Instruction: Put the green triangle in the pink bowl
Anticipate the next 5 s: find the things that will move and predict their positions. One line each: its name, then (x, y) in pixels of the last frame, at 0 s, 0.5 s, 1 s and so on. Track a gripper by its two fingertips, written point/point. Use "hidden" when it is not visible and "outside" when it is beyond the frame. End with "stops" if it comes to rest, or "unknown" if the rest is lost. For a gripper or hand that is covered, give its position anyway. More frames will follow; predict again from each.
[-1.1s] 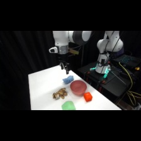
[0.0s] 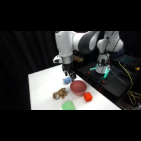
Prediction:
black robot gripper: (66, 76)/(73, 81) (67, 83)/(75, 89) (68, 90)/(76, 97) (69, 96)/(77, 104) (71, 97)/(79, 107) (71, 100)/(79, 109) (69, 103)/(75, 111) (67, 103)/(72, 111) (65, 104)/(69, 111) (69, 106)/(72, 111) (69, 106)/(72, 110)

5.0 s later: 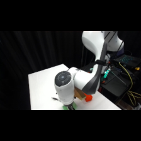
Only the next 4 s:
green foam triangle: (70, 107) (70, 107) (72, 105) (74, 98) (72, 88) (70, 82) (73, 81) (75, 81) (75, 82)
black robot gripper: (69, 106)/(72, 110) (69, 106)/(72, 110) (71, 105)/(74, 109) (73, 96)/(75, 99) (71, 86)/(73, 89) (70, 81)/(71, 83) (72, 80)/(74, 82) (74, 79)/(76, 82) (74, 78)/(78, 82)

